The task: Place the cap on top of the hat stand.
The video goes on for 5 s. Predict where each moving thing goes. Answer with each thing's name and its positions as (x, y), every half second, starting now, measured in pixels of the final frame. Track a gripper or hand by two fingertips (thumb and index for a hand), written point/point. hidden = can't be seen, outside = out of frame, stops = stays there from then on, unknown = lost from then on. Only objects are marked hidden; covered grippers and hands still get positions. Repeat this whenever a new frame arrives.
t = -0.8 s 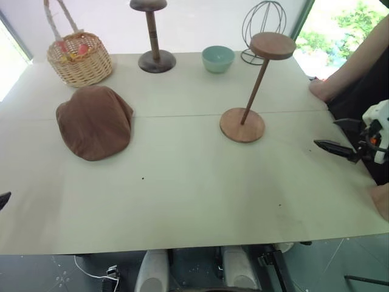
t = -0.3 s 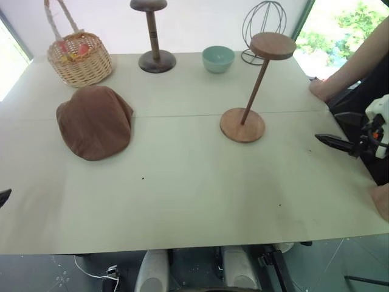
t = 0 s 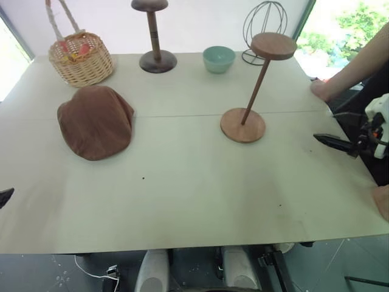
brown flat cap: (95, 122) (95, 122) (97, 120) (98, 119) (103, 113) (102, 109) (103, 97) (157, 9) (254, 19) (285, 49) (278, 67)
left gripper: (0, 166)/(15, 188) (46, 150)/(75, 172) (91, 135)/(103, 161) (101, 130)/(104, 150) (97, 117)/(100, 134) (94, 114)/(97, 124) (90, 102)/(93, 107) (130, 9)/(131, 15) (223, 17)/(222, 22) (261, 40)/(260, 45) (237, 31)/(239, 63)
right gripper: (332, 116)/(312, 135) (300, 99)/(291, 128) (270, 101)/(265, 136) (266, 97)/(259, 131) (266, 94)/(258, 128) (267, 92)/(258, 125) (274, 87)/(263, 119) (306, 74)/(291, 105) (340, 69)/(317, 98) (348, 66)/(323, 95) (337, 72)/(312, 101)
hand on the left: (312, 89)/(315, 80) (318, 89)/(315, 84) (317, 88)/(311, 81) (322, 90)/(317, 83) (324, 97)/(322, 87) (324, 97)/(322, 87) (323, 97)/(323, 87) (320, 94)/(324, 86) stops
hand on the right: (373, 192)/(387, 220) (376, 192)/(388, 219) (377, 193)/(388, 220) (376, 193)/(388, 220) (379, 196)/(388, 221) stops

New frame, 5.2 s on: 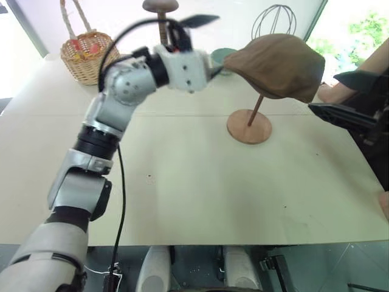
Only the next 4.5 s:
brown flat cap: (277, 67) (269, 65) (271, 60) (267, 57) (269, 52) (275, 42) (273, 68) (269, 68) (265, 70) (267, 71)
left gripper: (220, 17)/(225, 66) (154, 27)/(160, 47) (159, 65)/(156, 85) (163, 60)/(160, 80) (161, 58)/(159, 78) (157, 53)/(156, 73) (153, 50)/(153, 70) (154, 44)/(154, 63) (152, 53)/(153, 72) (154, 50)/(154, 69)
right gripper: (332, 77)/(308, 105) (286, 66)/(258, 109) (246, 63)/(237, 102) (241, 59)/(236, 75) (251, 46)/(247, 56) (280, 29)/(278, 38) (278, 78)/(281, 85) (297, 59)/(284, 96) (311, 100)/(292, 127) (376, 44)/(349, 85)
hand on the left: (319, 94)/(322, 85) (312, 92)/(316, 83) (313, 88)/(317, 80) (317, 89)/(322, 81) outside outside outside outside outside outside

